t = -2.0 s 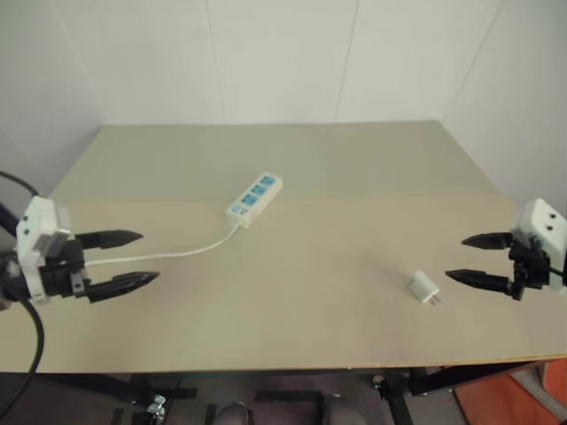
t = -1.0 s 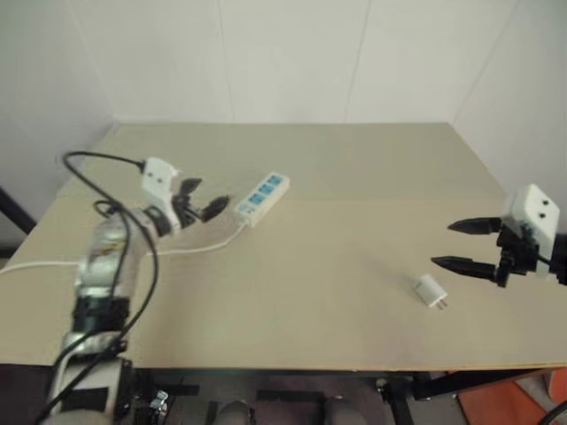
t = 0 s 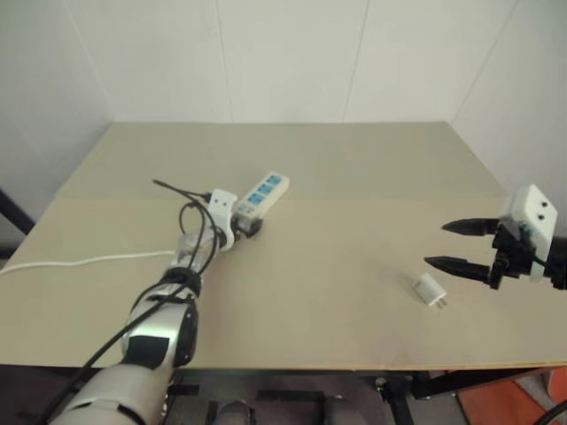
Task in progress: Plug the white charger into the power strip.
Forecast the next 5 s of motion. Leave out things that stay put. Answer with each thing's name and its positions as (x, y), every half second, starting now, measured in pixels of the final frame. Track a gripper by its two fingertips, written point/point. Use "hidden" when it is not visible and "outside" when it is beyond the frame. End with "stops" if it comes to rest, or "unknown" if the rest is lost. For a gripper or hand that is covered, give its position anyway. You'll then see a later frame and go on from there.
white power strip with blue sockets: (262, 199) (265, 199) (291, 225) (300, 267) (300, 276) (300, 278) (302, 280) (310, 279) (322, 279) stops
left gripper: (234, 211)/(262, 221) (238, 211)/(264, 221) (254, 228)/(274, 246) (262, 253)/(269, 285) (268, 259)/(273, 295) (274, 260)/(279, 296) (275, 263)/(281, 295) (283, 260)/(289, 293) (294, 260)/(299, 292) stops
right gripper: (441, 228)/(423, 259) (437, 230)/(419, 261) (438, 230)/(420, 261) (436, 228)/(417, 259) (435, 227)/(415, 258) (436, 227)/(417, 258) (434, 227)/(417, 254) (420, 226)/(414, 232) (433, 260)/(427, 267) (431, 282)/(423, 289) (435, 285)/(412, 295)

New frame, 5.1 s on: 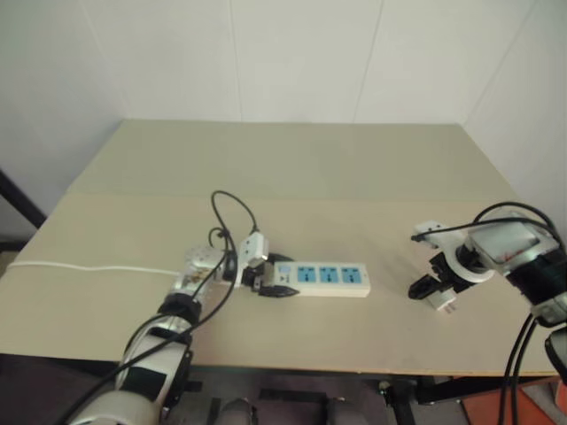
white power strip with blue sockets: (322, 279) (322, 279) (320, 279) (316, 279) (312, 280) (310, 281) (307, 282) (308, 283) (311, 284) stops
white charger: (439, 295) (439, 295) (407, 265) (336, 225) (302, 238) (295, 251) (290, 262) (290, 262) (293, 265) stops
left gripper: (294, 260)/(299, 292) (294, 260)/(299, 292) (292, 260)/(298, 292) (289, 261)/(294, 293) (285, 262)/(290, 294) (282, 262)/(288, 295) (280, 263)/(285, 296) (281, 263)/(286, 296) stops
right gripper: (436, 285)/(409, 296) (436, 283)/(417, 293) (403, 253)/(388, 263) (331, 211)/(320, 223) (295, 223)/(287, 237) (288, 238)/(281, 252) (282, 250)/(276, 265) (282, 250)/(276, 265) (286, 253)/(281, 268) stops

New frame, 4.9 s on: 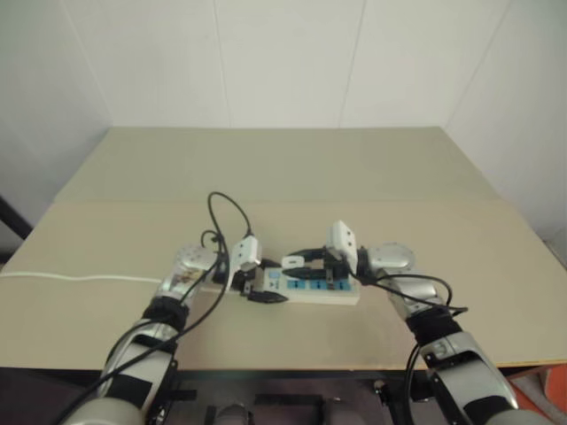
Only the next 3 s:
right gripper: (287, 256)/(282, 272) (291, 256)/(286, 271) (293, 257)/(287, 272) (289, 259)/(283, 275) (287, 259)/(282, 275) (293, 256)/(287, 288) (342, 257)/(337, 288)

